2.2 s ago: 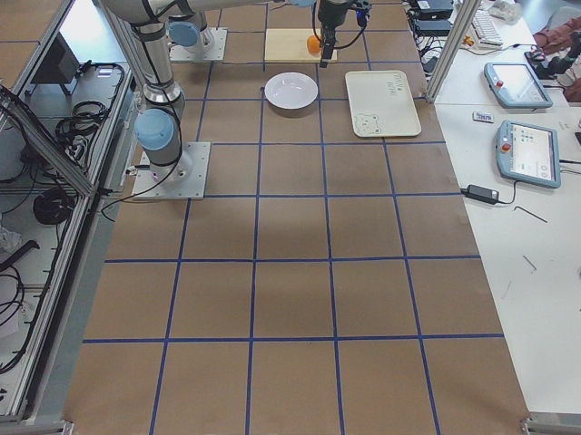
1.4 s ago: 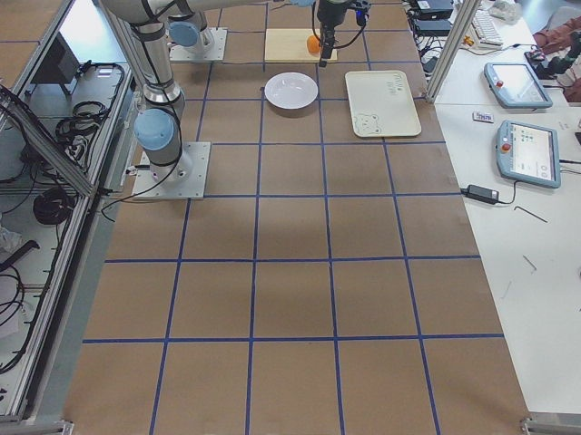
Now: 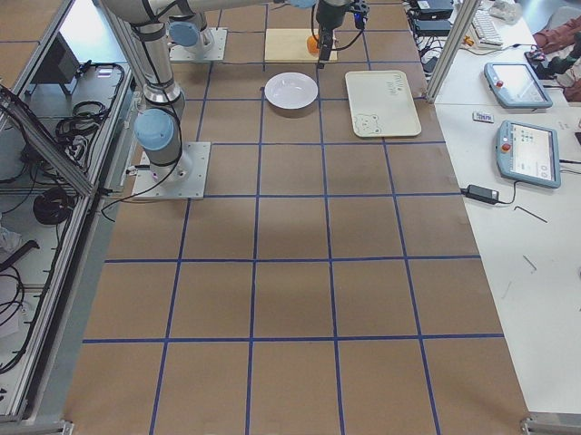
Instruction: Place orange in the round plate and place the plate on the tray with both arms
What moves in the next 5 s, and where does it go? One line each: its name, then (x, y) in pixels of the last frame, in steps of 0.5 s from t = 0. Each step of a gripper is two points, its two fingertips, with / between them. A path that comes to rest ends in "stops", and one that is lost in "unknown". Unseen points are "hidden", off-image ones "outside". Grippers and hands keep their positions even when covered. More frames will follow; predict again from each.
orange: (314, 44) (314, 44) (314, 44) (314, 44) (314, 43) (313, 43) (295, 68) (286, 85) (284, 88) (284, 90) hidden
robot's left gripper: outside (310, 8)/(312, 21) (311, 31)/(313, 43) (316, 36)/(318, 49) (317, 39)/(319, 49) (315, 39)/(316, 49) (298, 65)/(296, 75) (290, 78)/(288, 88) (301, 62)/(302, 73) (308, 16)/(310, 26) outside/(300, 3)
robot's right gripper: (320, 50)/(320, 68) (320, 49)/(320, 68) (319, 50)/(319, 68) (320, 50)/(319, 68) (320, 49)/(320, 67) (320, 49)/(320, 67) (320, 50)/(320, 68) (320, 50)/(320, 69) (321, 54)/(321, 72) (327, 65)/(326, 85) (327, 84)/(328, 105)

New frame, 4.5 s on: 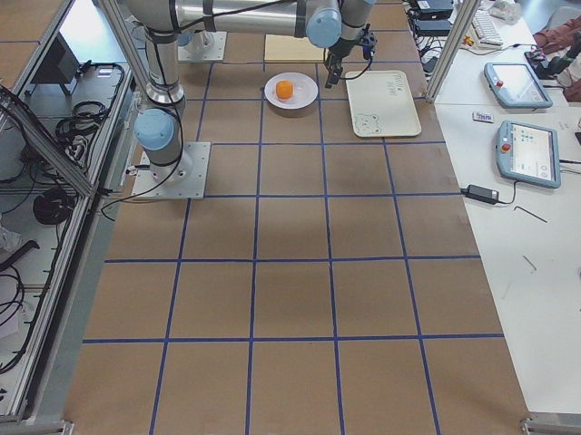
white round plate: (291, 91) (291, 91) (291, 91) (291, 91) (291, 91) (291, 91) (305, 85) (323, 78) (341, 72) (359, 75) (372, 82)
robot's left gripper: (307, 13)/(310, 23) outside/(299, 3) outside outside stops
robot's right gripper: (327, 66)/(327, 86) (326, 85)/(327, 107) (314, 91)/(315, 112) (310, 91)/(311, 111) (308, 93)/(309, 110) (303, 98)/(304, 109) (308, 100)/(308, 102) (328, 89)/(328, 91) (356, 78)/(357, 80) (382, 85)/(382, 87) (388, 96)/(388, 97)

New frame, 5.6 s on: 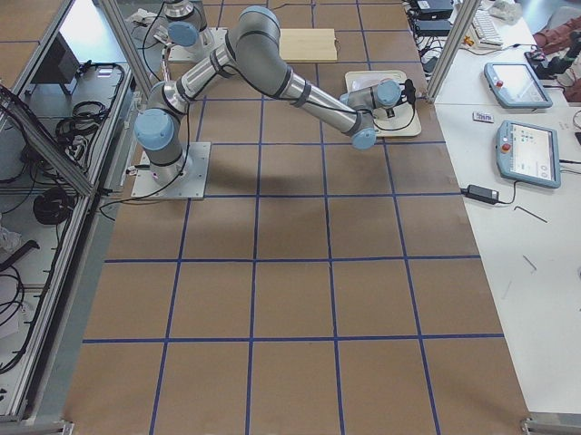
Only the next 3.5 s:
robot's right gripper: (389, 103)/(389, 104) (393, 91)/(395, 107) (386, 85)/(388, 106) (351, 69)/(351, 89) (333, 54)/(332, 73) (326, 47)/(325, 66) stops

